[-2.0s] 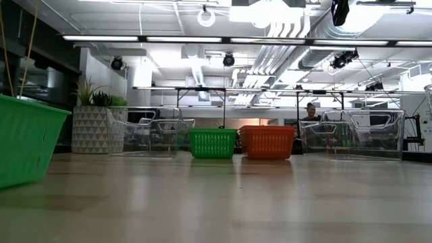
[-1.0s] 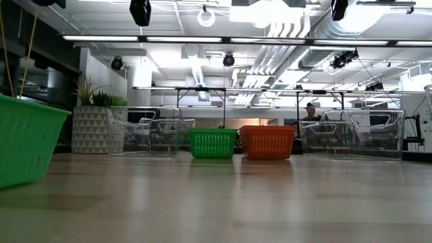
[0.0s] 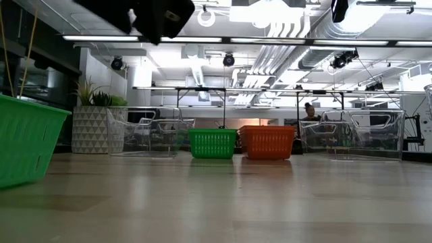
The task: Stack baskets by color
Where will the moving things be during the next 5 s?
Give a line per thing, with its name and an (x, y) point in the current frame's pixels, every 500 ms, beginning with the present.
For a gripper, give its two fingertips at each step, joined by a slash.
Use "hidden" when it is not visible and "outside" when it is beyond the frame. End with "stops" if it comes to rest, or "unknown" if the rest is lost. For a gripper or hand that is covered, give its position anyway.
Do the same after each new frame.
green plastic basket: (24, 140) (24, 140) (23, 140) (44, 138) (148, 120) (238, 59) (230, 83) (222, 107) (217, 124) (217, 131) (216, 138)
robot's left gripper: (178, 49)/(159, 42) (115, 89)/(76, 89) (106, 142)/(66, 144) (116, 139)/(115, 139) (198, 96)/(198, 96) (203, 63)/(203, 63) (202, 98)/(202, 98) (197, 112)/(197, 112) (197, 113)/(197, 113) (195, 113)/(200, 112) (205, 102)/(216, 95)

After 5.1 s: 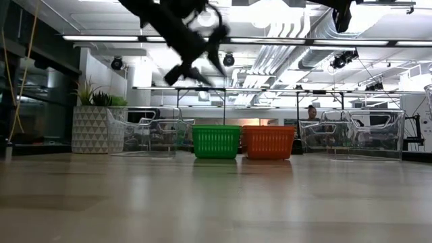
clear plastic bin: (430, 111) (430, 111) (430, 111) (430, 111) (430, 111) (430, 111) (430, 111) (429, 112) (428, 113) (410, 101) (364, 69)
robot's left gripper: (213, 87)/(224, 80) outside outside outside outside stops
robot's right gripper: outside outside outside outside outside outside outside/(366, 7) outside outside outside (331, 9)/(331, 9)

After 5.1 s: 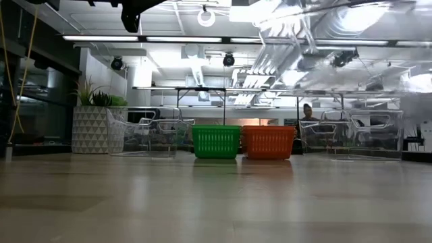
clear plastic bin: (352, 135) (352, 135) (352, 135) (357, 135) (362, 135) (371, 135) (374, 135) (374, 135) (374, 135) (373, 135) (367, 135)
clear plastic bin: (354, 62) (331, 33) (351, 55) (359, 83) (367, 110) (373, 114) (375, 119) (374, 122) (374, 124) (373, 124) (367, 124)
robot's right gripper: outside outside (309, 38)/(309, 38) (313, 83)/(313, 83) (315, 98)/(315, 98) (318, 110)/(318, 110) (318, 119)/(318, 119) (312, 119)/(324, 119) (298, 106)/(312, 109) (303, 110)/(318, 111) (295, 122)/(309, 123)

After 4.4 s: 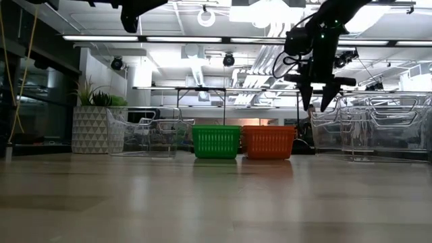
clear plastic bin: (374, 135) (369, 135) (363, 135) (358, 134) stops
clear plastic bin: (374, 124) (369, 124) (363, 124) (358, 124) stops
clear plastic bin: (149, 132) (149, 132) (149, 132) (149, 132) (149, 132) (149, 132) (149, 132) (150, 132) (153, 131) (166, 117) (190, 65)
robot's left gripper: outside (169, 0)/outside (169, 0)/outside (169, 5)/outside (158, 55)/(167, 51) (127, 89)/(139, 87) (110, 118)/(124, 117) (114, 120)/(124, 120) (115, 131)/(117, 131) (119, 111)/(119, 111) (142, 55)/(142, 55)
robot's right gripper: (306, 110)/(321, 111) (298, 122)/(313, 123) (289, 118)/(303, 121) (306, 66)/(318, 71) (314, 31)/(324, 40) (337, 20)/(345, 30) (333, 20)/(341, 30) (327, 24)/(336, 34) (326, 22)/(334, 32) (326, 20)/(334, 30) (318, 11)/(327, 23)

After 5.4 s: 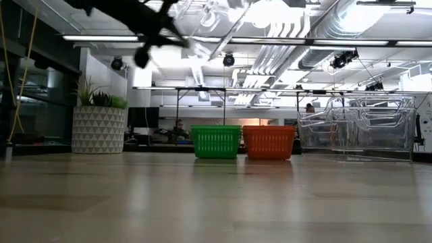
green plastic basket: (216, 140) (216, 140) (216, 140) (216, 140) (216, 140) (216, 140) (213, 140) (209, 140) stops
green plastic basket: (216, 143) (216, 143) (216, 143) (216, 143) (216, 143) (216, 143) (213, 143) (209, 143) stops
orange plastic basket stack: (269, 142) (269, 142) (269, 142) (269, 142) (269, 142) (269, 142) (265, 142) (259, 142) stops
clear plastic bin: (358, 134) (358, 134) (358, 134) (353, 134) (347, 134) (343, 134) (337, 133) (331, 133) stops
clear plastic bin: (358, 124) (358, 124) (358, 124) (353, 124) (347, 123) (343, 122) (337, 122) (331, 122) stops
clear plastic bin: (209, 24) (278, 22) (326, 44) (338, 55) (343, 62) (338, 69) (332, 73) (328, 76) (325, 91) (323, 103) (323, 103)
robot's left gripper: (186, 46)/(186, 46) (250, 40)/(250, 40) (297, 64)/(297, 64) (306, 91)/(306, 91) (300, 95)/(300, 95) (295, 77)/(295, 77) (284, 85)/(284, 85) (280, 88)/(280, 87) (275, 91)/(284, 86) (259, 33)/(269, 26) outside

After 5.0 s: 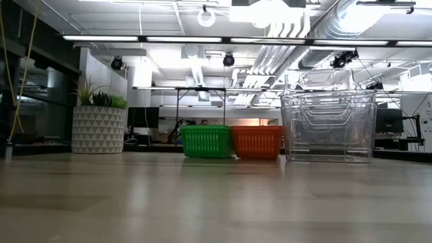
clear plastic bin: (329, 133) (329, 133) (329, 133) (327, 133) (325, 133) (318, 133) stops
clear plastic bin: (329, 122) (329, 122) (329, 122) (327, 122) (325, 122) (318, 121) stops
clear plastic bin: (323, 103) (323, 103) (323, 103) (322, 100) (322, 96) (321, 63) (320, 73) (315, 80) (315, 89) (316, 96) (317, 104)
robot's right gripper: outside (310, 31)/(319, 35) (319, 77)/(326, 74) (319, 90)/(322, 87) (321, 80)/(322, 80) (317, 64)/(317, 64) (320, 81)/(320, 81) (315, 94)/(315, 94) (316, 94)/(316, 94) (316, 94)/(317, 95) (311, 72)/(315, 79)

